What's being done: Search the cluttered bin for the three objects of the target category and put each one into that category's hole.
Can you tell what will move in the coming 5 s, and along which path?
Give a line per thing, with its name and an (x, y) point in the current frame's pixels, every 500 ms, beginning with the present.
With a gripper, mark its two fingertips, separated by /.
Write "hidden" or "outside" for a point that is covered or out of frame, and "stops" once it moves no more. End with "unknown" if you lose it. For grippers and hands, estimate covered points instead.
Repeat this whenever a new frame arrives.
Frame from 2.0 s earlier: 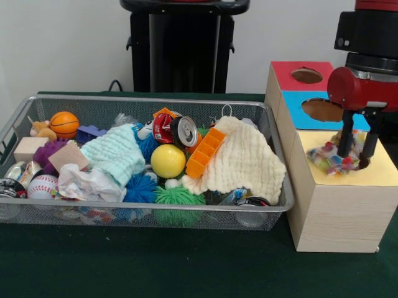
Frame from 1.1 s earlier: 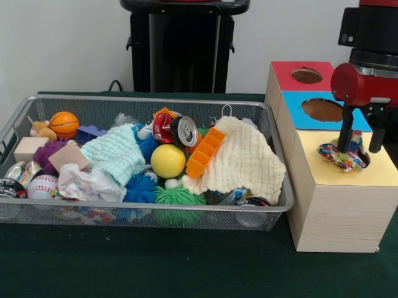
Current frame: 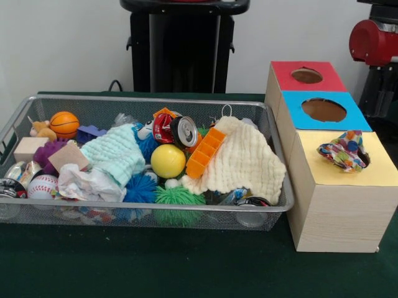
gripper: (374, 115)/(374, 115) (374, 114)/(374, 114) (362, 117)/(362, 117) (340, 123)/(340, 123) (345, 124)/(345, 124) (349, 125)/(349, 125) (346, 128)/(346, 128) (342, 130)/(342, 130) (341, 132)/(341, 132) (346, 134)/(346, 134) (347, 141)/(347, 141)

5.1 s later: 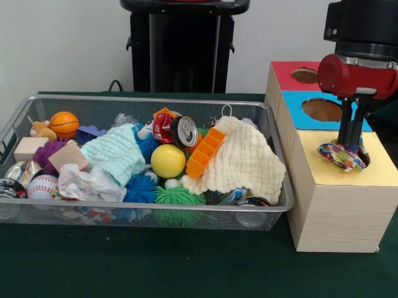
crumpled multicolored paper: (344, 153) (341, 153) (341, 155) (345, 156) (347, 159) (348, 162) (349, 162) hidden hidden hidden hidden
gripper: (346, 143)/(346, 143) (337, 150)/(337, 150) (335, 153)/(335, 153) (342, 157)/(342, 157) (342, 164)/(342, 164) (340, 171)/(340, 171) (340, 168)/(340, 168) (343, 129)/(343, 129) (354, 102)/(354, 102) (345, 95)/(345, 95) (279, 96)/(279, 96)

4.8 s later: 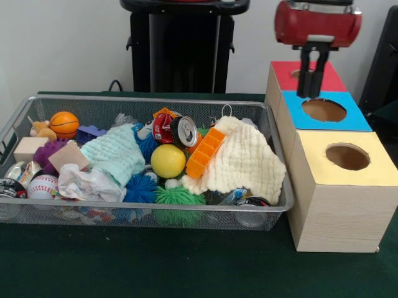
gripper: (319, 96)/(319, 96) (255, 94)/(255, 94) (227, 95)/(227, 95) (203, 102)/(203, 102) (182, 106)/(182, 106) (186, 105)/(186, 105) (196, 94)/(196, 94) (187, 96)/(187, 96) (168, 104)/(168, 104) (167, 105)/(167, 105) (169, 105)/(161, 106)

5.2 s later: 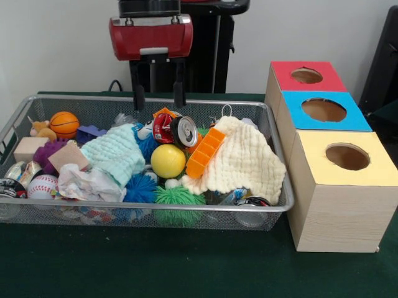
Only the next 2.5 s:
gripper: (173, 107)/(143, 110) (145, 115)/(114, 118) (118, 127)/(87, 130) (132, 143)/(102, 145) (152, 156)/(124, 160) (127, 162)/(99, 166)

